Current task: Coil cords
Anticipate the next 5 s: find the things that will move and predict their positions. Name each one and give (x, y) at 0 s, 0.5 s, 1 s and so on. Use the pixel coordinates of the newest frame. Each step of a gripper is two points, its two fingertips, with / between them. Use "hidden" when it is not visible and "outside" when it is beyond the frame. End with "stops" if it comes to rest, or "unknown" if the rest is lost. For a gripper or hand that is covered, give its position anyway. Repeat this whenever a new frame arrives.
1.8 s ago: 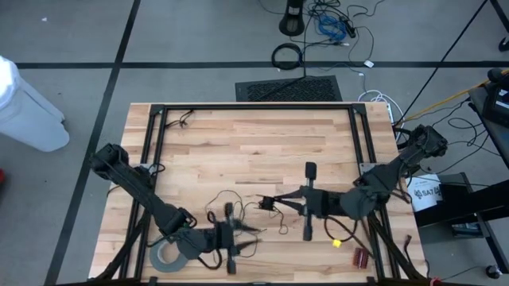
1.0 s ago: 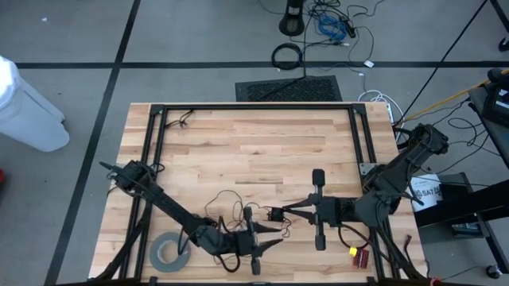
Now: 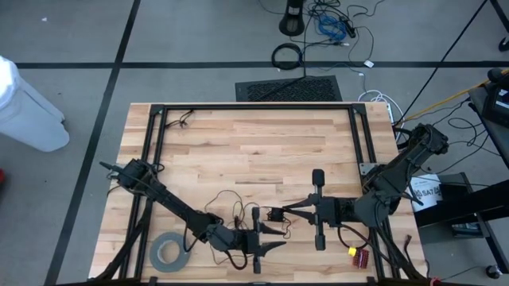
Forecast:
small black spool: (276, 214) (276, 214) (276, 214) (274, 212) (271, 209) (269, 206) (264, 214) (261, 221) (255, 213) (248, 195) (240, 184)
robot's left gripper: (285, 235)/(285, 243) (287, 228)/(287, 236) (287, 226)/(288, 234) (280, 225)/(280, 226) (257, 213)/(257, 214) (231, 205)/(231, 205) (228, 205)/(228, 205) (223, 199)/(223, 199) (222, 198)/(222, 198) (227, 200)/(227, 200) (240, 198)/(240, 198)
robot's right gripper: (283, 209)/(283, 209) (283, 209)/(283, 209) (283, 209)/(283, 209) (283, 209)/(283, 209) (283, 209)/(283, 209) (276, 201)/(276, 201) (264, 208)/(264, 208) (269, 218)/(269, 218) (263, 210)/(263, 210) (256, 193)/(256, 193) (249, 182)/(249, 182)

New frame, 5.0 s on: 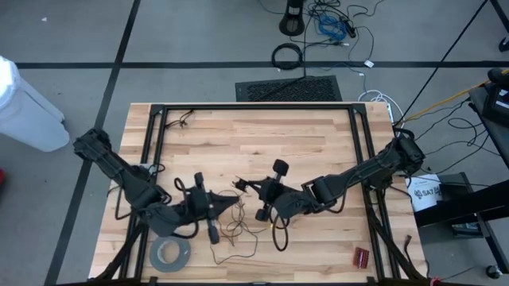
small black spool: (240, 184) (240, 183) (243, 185) (251, 191) (259, 196) (266, 206) (272, 218) stops
robot's left gripper: (240, 198)/(240, 198) (254, 210)/(254, 210) (260, 214)/(260, 215) (257, 219)/(258, 222) (257, 223)/(258, 227) (261, 220)/(262, 223) (255, 234)/(256, 238) (271, 221)/(273, 231) (264, 222)/(267, 235) (269, 212)/(273, 223) (271, 216)/(273, 228)
robot's right gripper: (249, 182)/(249, 182) (248, 179)/(248, 179) (251, 184)/(251, 184) (260, 193)/(260, 193) (269, 194)/(269, 194) (269, 202)/(269, 202) (278, 215)/(278, 215) stops

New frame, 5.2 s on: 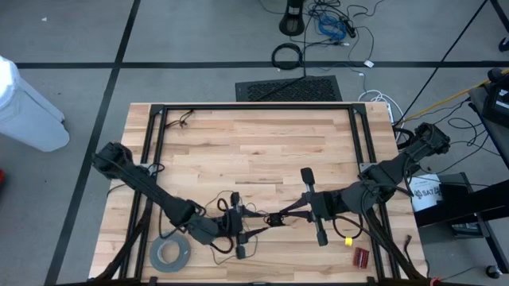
small black spool: (275, 219) (272, 212) (273, 212) (276, 214) (278, 217) (278, 217) (278, 217) (277, 217) (270, 220) (262, 209) (254, 199)
robot's left gripper: (266, 215)/(268, 227) (266, 209)/(268, 221) (266, 212)/(268, 224) (266, 211)/(270, 222) (269, 217)/(271, 225) (271, 211)/(273, 219) (273, 213)/(274, 214) (260, 223)/(260, 223) (240, 230)/(240, 230) (238, 220)/(238, 220) (244, 211)/(244, 211)
robot's right gripper: (280, 213)/(280, 213) (277, 207)/(277, 207) (278, 207)/(278, 207) (281, 210)/(281, 210) (284, 211)/(284, 211) (284, 211)/(284, 211) (284, 210)/(284, 210) (283, 211)/(283, 211) (272, 213)/(272, 213) (258, 200)/(258, 200) (258, 188)/(258, 188)

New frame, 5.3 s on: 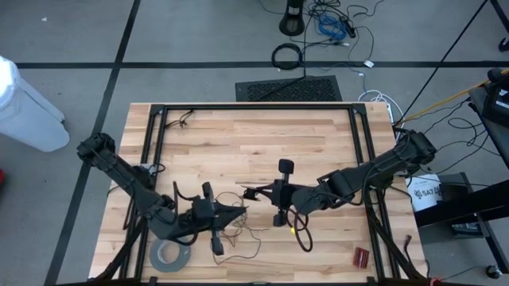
small black spool: (250, 193) (249, 193) (249, 194) (248, 194) (247, 194) (245, 194) (252, 196) (260, 198) (266, 205) (267, 207) (269, 210)
robot's left gripper: (246, 209)/(246, 209) (258, 214)/(258, 214) (268, 214)/(268, 214) (270, 212)/(270, 213) (266, 213)/(267, 223) (262, 222)/(262, 232) (254, 240)/(253, 251) (231, 269)/(228, 280) (226, 254)/(224, 267) (217, 253)/(213, 272) (225, 219)/(229, 238)
robot's right gripper: (257, 188)/(257, 188) (256, 186)/(256, 186) (255, 189)/(255, 189) (256, 188)/(256, 188) (255, 188)/(255, 188) (253, 189)/(253, 189) (257, 184)/(257, 184) (268, 188)/(268, 188) (272, 200)/(272, 200) (273, 202)/(273, 202) (275, 204)/(275, 204)

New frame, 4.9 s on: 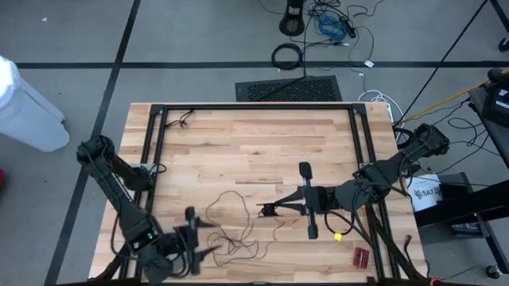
small black spool: (269, 210) (270, 209) (270, 209) (270, 209) (270, 209) (270, 205) (259, 193) (253, 187) (247, 183) (242, 178) (248, 182)
thin black cord: (238, 230) (238, 230) (238, 230) (238, 230) (237, 229) (236, 225) (230, 225) (231, 223) (233, 221) stops
robot's left gripper: (221, 226)/(223, 245) (249, 221)/(254, 240) (267, 223)/(271, 240) (269, 225)/(272, 237) (271, 229)/(272, 231) (238, 214)/(238, 214) (211, 213)/(211, 213) (216, 192)/(216, 192) (244, 195)/(244, 195) (259, 200)/(259, 200) (263, 196)/(263, 196)
robot's right gripper: (275, 204)/(275, 204) (276, 203)/(276, 203) (276, 202)/(276, 202) (276, 202)/(276, 202) (276, 202)/(276, 202) (276, 200)/(276, 200) (266, 188)/(266, 188) (251, 176)/(251, 176) (248, 170)/(248, 170) (248, 172)/(248, 172) (251, 177)/(251, 177)

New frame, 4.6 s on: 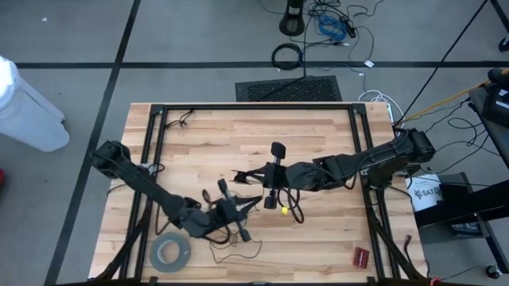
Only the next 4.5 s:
small black spool: (241, 177) (250, 183) (258, 189) (265, 198) (267, 205) (267, 209) (267, 210) (268, 211) (258, 208) (252, 202)
robot's left gripper: (262, 197)/(262, 197) (262, 197)/(262, 197) (258, 207)/(258, 208) (250, 217)/(251, 222) (243, 215)/(245, 220) (251, 211)/(255, 225) (260, 212)/(262, 227) (263, 215)/(263, 216) (253, 215)/(253, 215) (243, 208)/(243, 208)
robot's right gripper: (248, 173)/(248, 173) (253, 177)/(253, 177) (264, 185)/(264, 185) (273, 194)/(273, 194) (274, 200)/(274, 200) (274, 203)/(274, 203) (274, 204)/(274, 204) (273, 203)/(273, 203) (280, 216)/(279, 212) (278, 204)/(278, 196)

